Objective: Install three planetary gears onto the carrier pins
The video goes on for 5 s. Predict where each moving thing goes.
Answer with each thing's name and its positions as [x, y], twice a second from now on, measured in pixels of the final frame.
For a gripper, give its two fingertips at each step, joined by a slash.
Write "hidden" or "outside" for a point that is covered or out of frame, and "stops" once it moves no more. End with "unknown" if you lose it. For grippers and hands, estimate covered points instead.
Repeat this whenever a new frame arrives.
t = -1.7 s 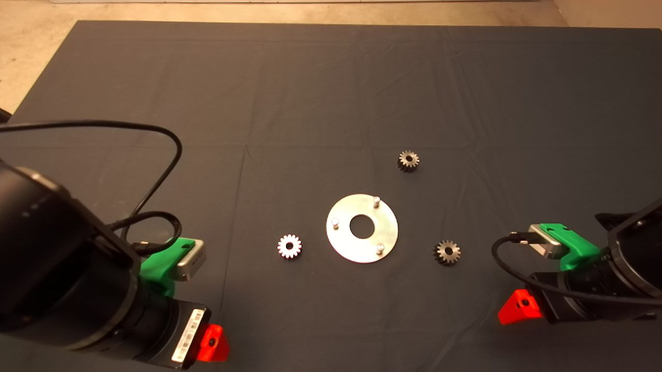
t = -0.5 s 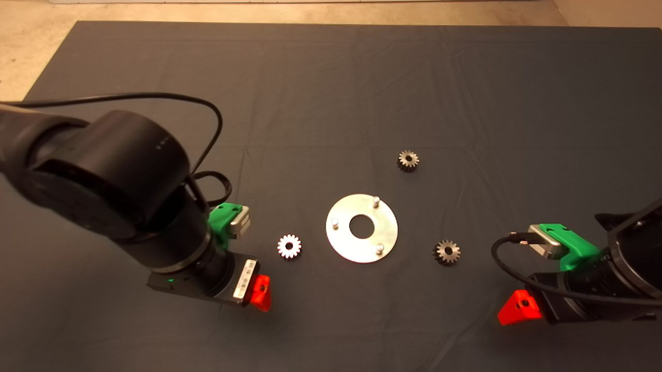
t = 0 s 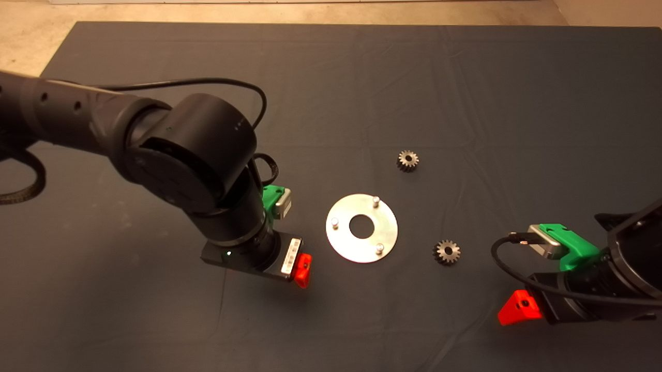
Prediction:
robot's left gripper: [237, 273]/[299, 283] [266, 262]/[322, 267] [268, 254]/[322, 257] [269, 254]/[320, 258] [270, 263]/[319, 268] [268, 256]/[316, 261] [274, 255]/[322, 260] [275, 254]/[319, 261] [276, 252]/[316, 258] [276, 249]/[312, 254] [278, 248]/[310, 254]

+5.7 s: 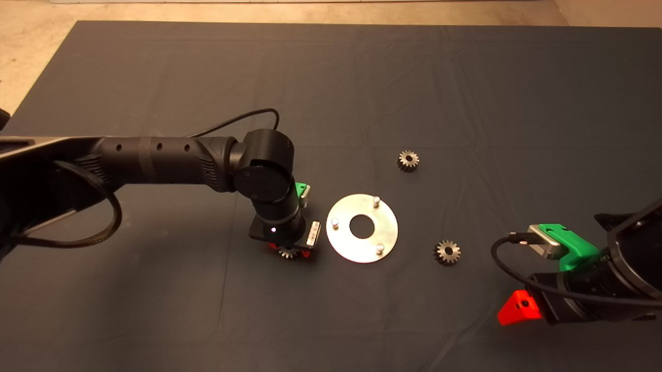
small steel gear: [290, 248] [289, 248] [289, 248] [303, 223] [316, 211] [333, 211] [337, 212] [336, 223] stops
robot's left gripper: [282, 249]/[305, 253] [283, 249]/[302, 252] [284, 249]/[301, 252] [294, 224]/[311, 227] [310, 214]/[328, 216] [328, 213]/[346, 214] [330, 214]/[348, 215] [330, 224]/[348, 224] stops

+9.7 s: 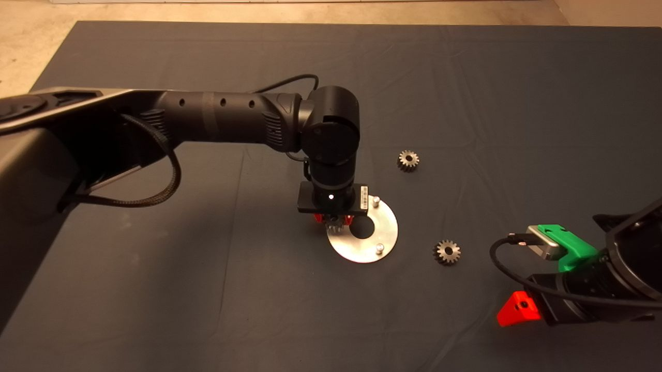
robot's left gripper: [326, 223]/[345, 223] [324, 222]/[344, 222] [320, 222]/[347, 222] [306, 239]/[341, 243] [213, 282]/[255, 286] [164, 334]/[211, 342] [145, 348]/[193, 358] [143, 350]/[191, 360] [142, 351]/[190, 361] [140, 355]/[188, 365] [138, 357]/[186, 367]
robot's right gripper: [505, 322]/[570, 322] [505, 322]/[570, 322] [505, 322]/[570, 322] [499, 301]/[555, 292] [482, 264]/[515, 235] [459, 263]/[482, 228] [456, 273]/[475, 236] [455, 279]/[473, 241] [452, 275]/[470, 237] [445, 275]/[463, 237] [443, 269]/[461, 234]

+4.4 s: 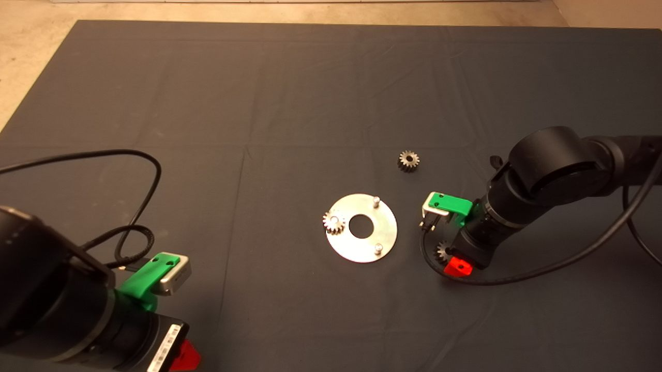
robot's left gripper: [141, 353]/[189, 364] [138, 357]/[187, 367] [136, 359]/[185, 369] [124, 360]/[173, 370] outside outside outside outside stops
robot's right gripper: [447, 273]/[465, 235] [443, 271]/[461, 235] [441, 266]/[460, 231] [441, 269]/[456, 230] [446, 271]/[456, 229] [463, 266]/[467, 222] [467, 282]/[468, 234] [464, 286]/[464, 243] [457, 283]/[458, 244] [452, 277]/[455, 242] [451, 272]/[455, 242]

